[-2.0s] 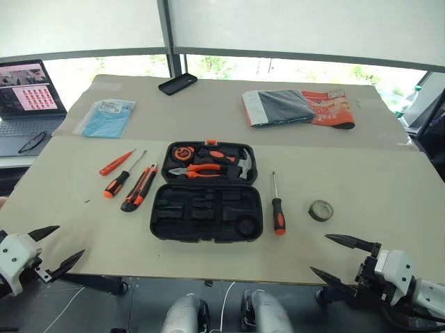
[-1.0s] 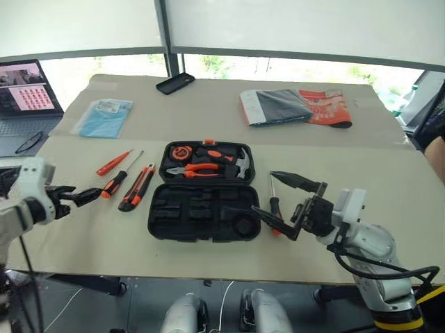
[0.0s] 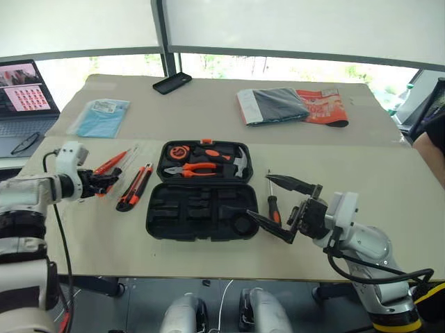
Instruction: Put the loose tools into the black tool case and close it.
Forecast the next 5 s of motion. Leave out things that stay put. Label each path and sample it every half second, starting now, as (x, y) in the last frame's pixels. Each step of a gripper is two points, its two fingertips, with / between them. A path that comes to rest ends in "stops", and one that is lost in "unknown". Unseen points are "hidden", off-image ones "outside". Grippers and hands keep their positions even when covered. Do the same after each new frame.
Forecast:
black and orange flathead screwdriver: (116, 175) (164, 184) (202, 190) (199, 191) (207, 189) (209, 188) (209, 188) (206, 189) (207, 191) (204, 191) (202, 191)
black and orange Phillips screwdriver: (273, 205) (274, 205) (277, 205) (278, 205) (281, 206) (281, 206) (282, 206) (280, 205) (280, 206) (277, 205) (275, 205)
orange voltage tester pen: (111, 163) (112, 162) (115, 161) (118, 160) (122, 159) (122, 159) (123, 158) (119, 160) (122, 161) (118, 163) (115, 164)
orange and black utility knife: (135, 188) (136, 188) (138, 187) (141, 185) (145, 185) (146, 184) (147, 184) (143, 185) (146, 187) (142, 188) (138, 189)
left gripper: (113, 178)/(119, 178) (155, 184)/(158, 188) (189, 187)/(189, 196) (187, 188)/(187, 196) (194, 186)/(194, 195) (199, 185)/(198, 193) (204, 185)/(202, 190) (211, 178)/(209, 184) (216, 184)/(215, 189) (183, 187)/(187, 208) (167, 188)/(171, 223)
right gripper: (265, 176)/(246, 210) (275, 172)/(258, 208) (281, 171)/(266, 207) (276, 174)/(261, 209) (272, 181)/(257, 216) (269, 185)/(255, 220) (268, 188)/(254, 223) (268, 189)/(254, 224) (270, 190)/(256, 223) (324, 206)/(301, 230) (346, 202)/(319, 221)

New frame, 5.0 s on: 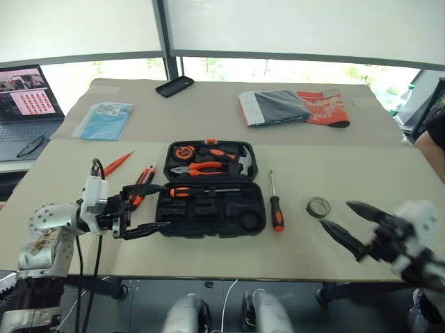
black and orange flathead screwdriver: (202, 191) (202, 191) (203, 191) (202, 191) (199, 192) (198, 192) (197, 192) (197, 192) (194, 193) (189, 195) (187, 195)
black and orange Phillips screwdriver: (275, 205) (276, 202) (277, 199) (262, 194) (212, 192) (214, 194) (215, 197) (214, 198) (211, 199) (206, 200) (206, 201)
orange voltage tester pen: (115, 164) (115, 164) (115, 164) (115, 163) (111, 164) (110, 164) (109, 164) (108, 165) (105, 167) (100, 170) (98, 170)
orange and black utility knife: (138, 189) (139, 189) (139, 189) (138, 188) (135, 189) (134, 189) (133, 189) (133, 190) (130, 191) (125, 194) (123, 195)
left gripper: (167, 188)/(171, 223) (179, 191)/(183, 228) (191, 194)/(195, 234) (180, 195)/(187, 233) (140, 195)/(156, 223) (142, 191)/(159, 220) (145, 188)/(162, 217) (143, 187)/(161, 216) (142, 189)/(160, 218) stops
right gripper: (346, 202)/(319, 221) (320, 204)/(302, 217) (295, 205)/(286, 213) (271, 200)/(267, 205) (230, 189)/(229, 196) (228, 182)/(225, 196) (225, 175)/(220, 196) (218, 176)/(219, 193) (206, 193)/(206, 198) (195, 195)/(196, 198) (193, 195)/(193, 199)

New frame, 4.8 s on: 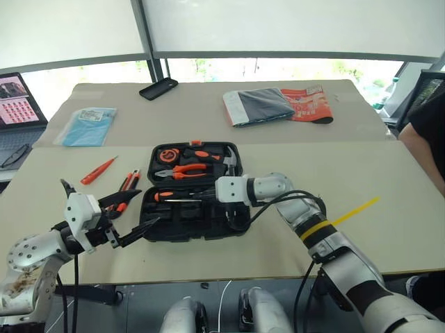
black and orange Phillips screwdriver: (205, 200) (206, 201) (208, 202) (208, 201) (209, 201) (210, 201) (209, 202) (209, 202) (211, 202) stops
orange voltage tester pen: (98, 171) (99, 170) (100, 169) (101, 169) (102, 168) (103, 167) (103, 168) (100, 169) (103, 167) (108, 165) (107, 162)
orange and black utility knife: (123, 195) (124, 194) (125, 194) (125, 194) (126, 193) (127, 192) (126, 192) (125, 194) (127, 193) (131, 190) (129, 189)
left gripper: (142, 191)/(161, 218) (141, 191)/(161, 217) (115, 201)/(137, 223) (95, 206)/(119, 226) (106, 202)/(130, 224) (111, 201)/(133, 223) (111, 201)/(134, 224) (82, 215)/(109, 233) (39, 232)/(70, 237) (40, 201)/(70, 200) (68, 167)/(93, 167)
right gripper: (192, 195)/(193, 198) (193, 195)/(194, 199) (219, 193)/(219, 196) (237, 194)/(238, 197) (210, 195)/(210, 199) (199, 198)/(199, 202) (204, 201)/(204, 205) (229, 189)/(226, 202) (259, 181)/(250, 208) (268, 173)/(255, 205) (266, 163)/(250, 196)

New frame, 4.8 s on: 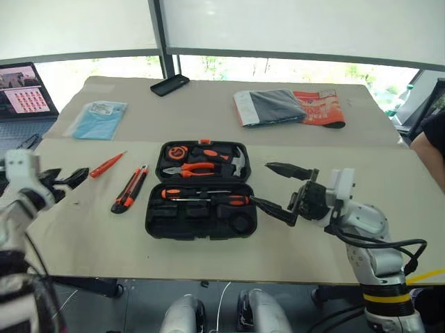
orange voltage tester pen: (107, 164) (107, 160) (107, 155) (139, 160) (182, 198) (184, 205) (177, 208) (184, 209) (184, 209) (184, 210) (180, 211)
left gripper: (61, 169)/(89, 169) (79, 164)/(98, 165) (97, 159)/(107, 160) (132, 160)/(137, 168) (172, 192)/(172, 203) (175, 200)/(175, 210) (171, 203)/(174, 214) (177, 186)/(181, 214) (187, 190)/(184, 205) (186, 202)/(186, 207) (181, 201)/(180, 206)
right gripper: (265, 164)/(250, 197) (267, 161)/(251, 194) (270, 157)/(252, 192) (275, 159)/(261, 197) (282, 187)/(277, 225) (282, 189)/(275, 226) (282, 190)/(274, 227) (280, 191)/(273, 228) (280, 189)/(272, 225) (280, 189)/(273, 224) (280, 186)/(272, 221)

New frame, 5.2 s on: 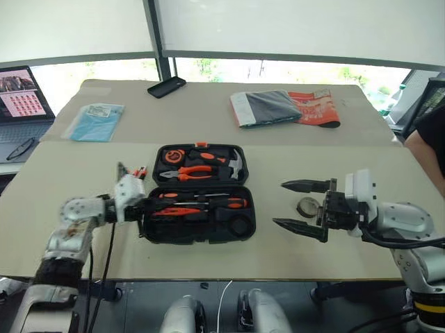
black and orange flathead screwdriver: (192, 196) (196, 196) (195, 196) (195, 196) (196, 196) (195, 195) (196, 195) (202, 195) stops
black and orange Phillips screwdriver: (211, 203) (216, 203) (215, 204) (215, 204) (216, 203) (215, 203) (216, 203) (222, 203) stops
orange voltage tester pen: (179, 212) (183, 210) (182, 211) (183, 210) (183, 210) (182, 210) (183, 210) (189, 210) stops
orange and black utility knife: (129, 191) (134, 189) (133, 190) (133, 189) (137, 183) (174, 202) (192, 223) (193, 226) (201, 225) stops
roll of black tape: (309, 207) (313, 210) (312, 210) (313, 210) (315, 210) (314, 209) (314, 210) (319, 212) stops
left gripper: (177, 200)/(175, 205) (76, 226)/(98, 230) (77, 206)/(105, 211) (118, 184)/(140, 188) (131, 177)/(146, 184) (172, 194)/(176, 210) (187, 215)/(186, 232) (186, 219)/(186, 236) (193, 216)/(195, 235) (206, 201)/(208, 231) (207, 206)/(208, 228)
right gripper: (280, 185)/(272, 219) (284, 191)/(275, 226) (273, 173)/(263, 210) (263, 157)/(253, 195) (275, 164)/(266, 201) (292, 186)/(284, 223) (296, 198)/(289, 234) (294, 198)/(287, 234) (291, 198)/(284, 233) (288, 197)/(280, 232) (287, 197)/(278, 232)

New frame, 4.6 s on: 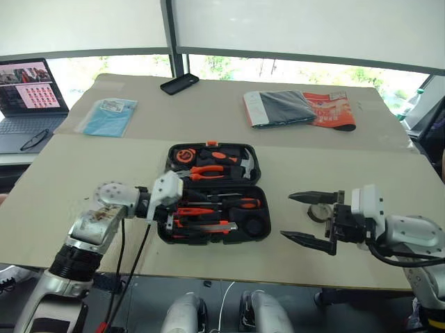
roll of black tape: (320, 212) (320, 213) (319, 213) (318, 212) (314, 210) (316, 211) (315, 209) (312, 205) (267, 218) (253, 222) (251, 223)
left gripper: (209, 198)/(211, 230) (207, 208)/(208, 228) (205, 217)/(205, 227) (193, 214)/(195, 227) (161, 194)/(168, 226) (193, 195)/(197, 234) (202, 197)/(205, 240) (201, 198)/(204, 239) (195, 214)/(197, 255) (182, 218)/(185, 257) (152, 198)/(164, 226)
right gripper: (288, 196)/(280, 232) (287, 197)/(278, 232) (286, 199)/(276, 233) (312, 212)/(297, 242) (376, 240)/(351, 261) (338, 220)/(322, 244) (317, 206)/(308, 227) (310, 206)/(307, 214) (266, 221)/(263, 228) (253, 225)/(250, 232) (259, 208)/(258, 220)

